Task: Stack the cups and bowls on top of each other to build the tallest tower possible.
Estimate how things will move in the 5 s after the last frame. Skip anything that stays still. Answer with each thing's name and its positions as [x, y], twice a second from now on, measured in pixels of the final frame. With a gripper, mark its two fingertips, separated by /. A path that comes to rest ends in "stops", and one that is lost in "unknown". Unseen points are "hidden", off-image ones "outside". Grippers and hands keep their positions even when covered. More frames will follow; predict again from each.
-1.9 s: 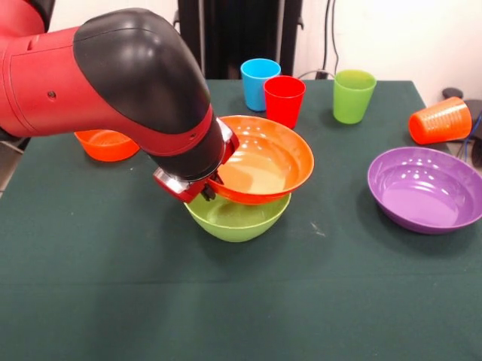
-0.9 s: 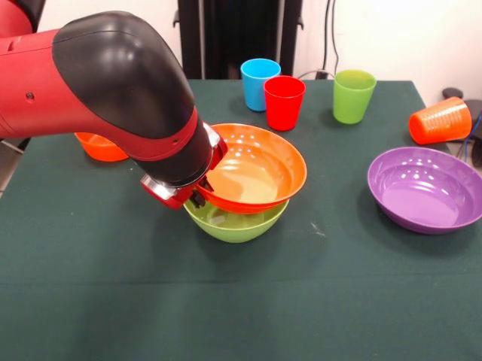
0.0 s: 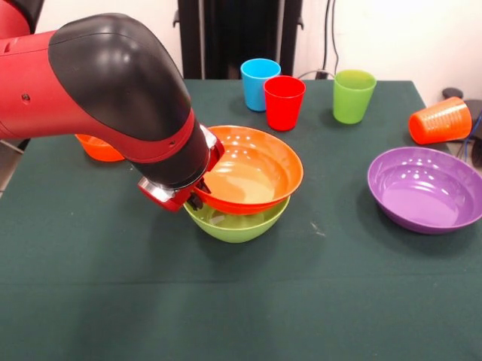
large orange bowl: [239, 170] [235, 178] [232, 185] stops
gripper: [206, 200]/[206, 200] [215, 189]/[196, 212] [214, 189]/[196, 212] [197, 173]/[177, 197] [157, 123]/[134, 146] [152, 112]/[128, 134] [176, 136]/[154, 158] [203, 127]/[183, 148] [230, 98]/[211, 118] [257, 83]/[237, 101] [265, 86]/[245, 104]

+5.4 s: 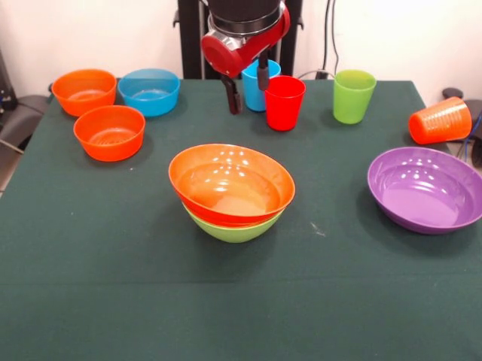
gripper: [264, 89]/[244, 107] [258, 89]/[238, 106] [256, 86]/[236, 103] [254, 85]/[235, 102] [250, 84]/[230, 100] [257, 84]/[238, 100] [271, 90]/[253, 107] [285, 91]/[266, 107] [284, 91]/[265, 105] [269, 89]/[250, 102] [264, 89]/[245, 102]

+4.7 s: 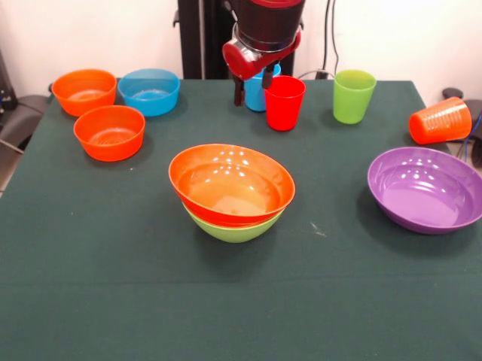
gripper: [266, 88]/[246, 101] [263, 90]/[244, 103] [263, 89]/[244, 102] [263, 84]/[244, 97] [261, 77]/[242, 90] [261, 64]/[242, 76] [272, 65]/[254, 77] [295, 69]/[279, 84] [303, 69]/[291, 85] [304, 65]/[297, 83] [308, 64]/[302, 81]

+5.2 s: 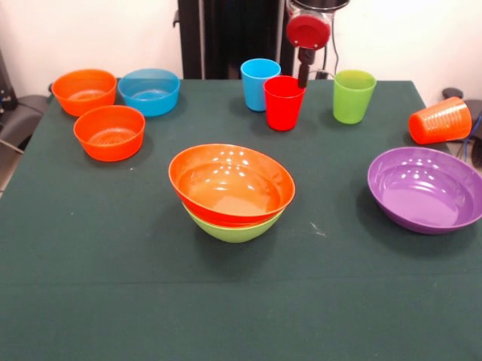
gripper: [311, 63]/[306, 80] [336, 62]/[331, 80] [346, 68]/[341, 85] [331, 74]/[326, 91] [309, 78]/[306, 94] [312, 73]/[310, 88] [309, 65]/[309, 81] [292, 57]/[299, 71] [290, 53]/[301, 67] [303, 62]/[318, 75] [302, 67]/[318, 80]

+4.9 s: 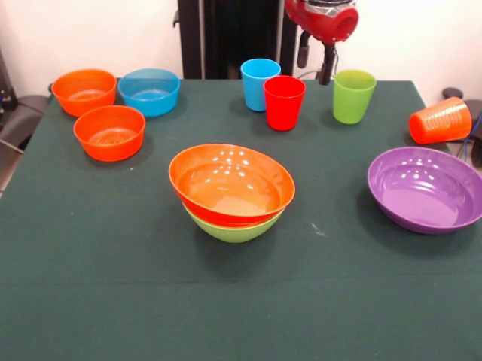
gripper: [306, 65]/[322, 78] [298, 73]/[314, 85] [285, 84]/[300, 96] [280, 81]/[294, 94] [276, 76]/[290, 88] [273, 73]/[287, 85] [274, 68]/[288, 80] [271, 67]/[284, 79] [264, 66]/[277, 79] [272, 67]/[285, 80] [274, 74]/[287, 85]

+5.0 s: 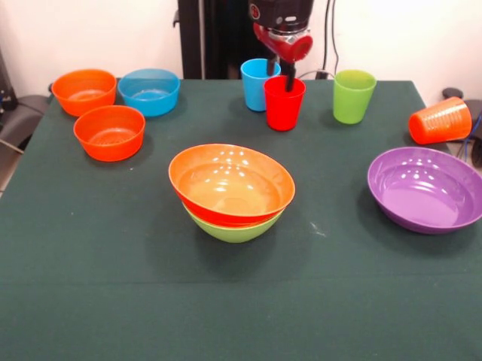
red cup: [284, 102] [284, 102] [284, 102] [284, 102] [285, 102] [289, 102] [291, 102] [292, 99] [279, 94] [270, 95] [270, 95]
blue cup: [260, 84] [260, 84] [260, 84] [260, 84] [260, 84] [263, 85] [262, 86] [259, 84] [259, 77] [262, 71] [262, 71]
gripper: [274, 73]/[288, 85] [266, 73]/[279, 85] [263, 72]/[275, 84] [263, 70]/[275, 83] [277, 72]/[291, 84] [283, 72]/[297, 83] [274, 72]/[287, 83] [268, 70]/[281, 82] [276, 75]/[278, 77] stops

